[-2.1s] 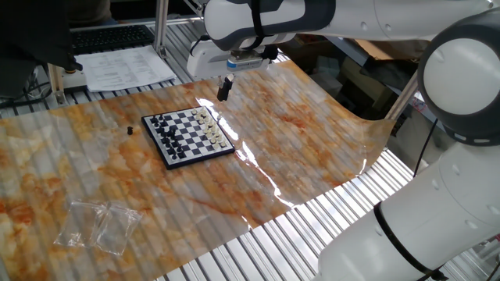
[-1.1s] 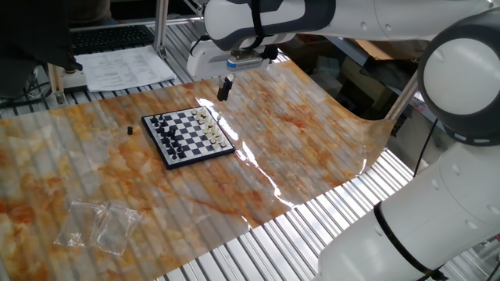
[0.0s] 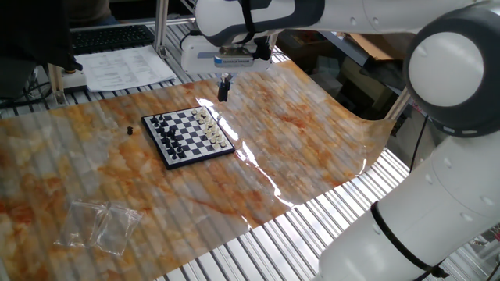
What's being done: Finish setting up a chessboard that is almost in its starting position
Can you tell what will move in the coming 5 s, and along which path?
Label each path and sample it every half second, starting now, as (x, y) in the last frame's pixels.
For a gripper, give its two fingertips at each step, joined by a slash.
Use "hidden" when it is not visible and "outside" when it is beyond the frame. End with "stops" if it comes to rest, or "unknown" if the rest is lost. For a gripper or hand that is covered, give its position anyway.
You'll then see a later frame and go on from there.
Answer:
gripper: (223, 100)/(223, 100) (217, 101)/(217, 101) (211, 101)/(211, 101) (202, 96)/(202, 96) (200, 96)/(200, 96) (200, 96)/(200, 96) (192, 98)/(192, 98) (176, 107)/(176, 107) (171, 110)/(171, 110) (161, 113)/(161, 113) (157, 113)/(157, 113)

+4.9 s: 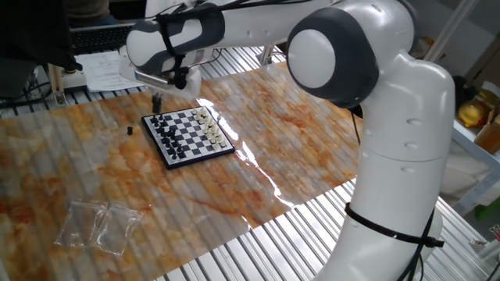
gripper: (157, 112)/(157, 112) (151, 112)/(151, 112) (149, 112)/(149, 112) (150, 112)/(150, 112) (149, 112)/(149, 112) (149, 112)/(149, 112) (144, 115)/(144, 115) (137, 118)/(137, 118) (130, 119)/(130, 119) stops

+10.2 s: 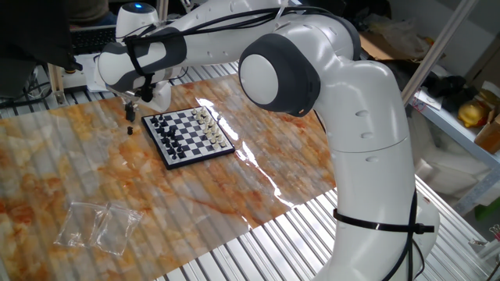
gripper: (130, 119)/(130, 119) (132, 117)/(132, 117) (133, 113)/(133, 113) (135, 110)/(135, 110) (135, 109)/(135, 109) (140, 107)/(140, 107) (142, 105)/(142, 105) (134, 108)/(134, 108) (128, 112)/(128, 112) (129, 115)/(129, 115) (130, 117)/(130, 117)

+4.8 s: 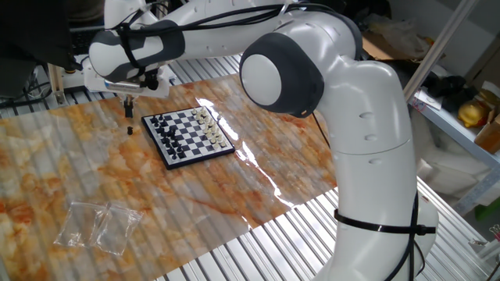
gripper: (130, 116)/(130, 116) (131, 119)/(131, 119) (129, 122)/(129, 122) (129, 123)/(129, 123) (129, 123)/(129, 123) (129, 123)/(129, 123) (129, 123)/(129, 123) (143, 125)/(114, 120) (143, 130)/(117, 119) (141, 135)/(117, 123) (141, 136)/(117, 123)

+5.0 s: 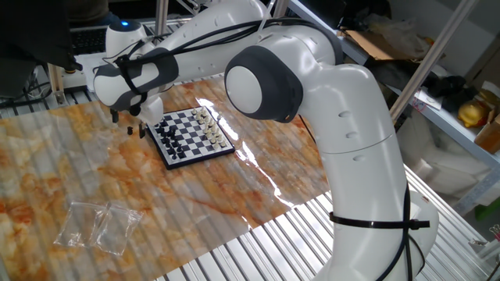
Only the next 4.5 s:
black chess piece: (130, 130) (130, 130) (130, 130) (130, 130) (130, 130) (132, 127) (133, 125) (135, 123) (139, 119) (142, 116)
gripper: (141, 136)/(117, 123) (141, 136)/(117, 123) (141, 136)/(117, 123) (141, 136)/(117, 123) (130, 130)/(129, 130) (131, 128)/(131, 128) (133, 126)/(133, 125) (135, 123)/(135, 123) (139, 119)/(139, 119) (142, 117)/(141, 117)

